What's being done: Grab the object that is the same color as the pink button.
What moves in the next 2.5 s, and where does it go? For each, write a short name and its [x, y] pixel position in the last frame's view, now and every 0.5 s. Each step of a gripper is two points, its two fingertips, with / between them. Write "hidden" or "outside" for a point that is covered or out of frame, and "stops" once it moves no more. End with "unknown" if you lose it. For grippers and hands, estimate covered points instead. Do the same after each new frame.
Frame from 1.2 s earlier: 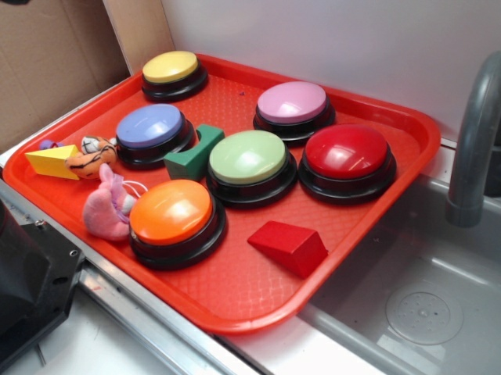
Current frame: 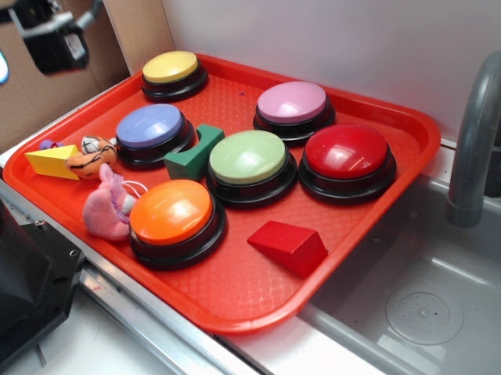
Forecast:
pink plush toy: [109, 206] [109, 206] [109, 206] [107, 205] [99, 196] [92, 188]
robot's right gripper: [5, 86]/[71, 73] [37, 149]/[102, 133] [72, 181]/[134, 165] [96, 209]/[155, 192] [110, 212]/[152, 197] [109, 200]/[135, 192]

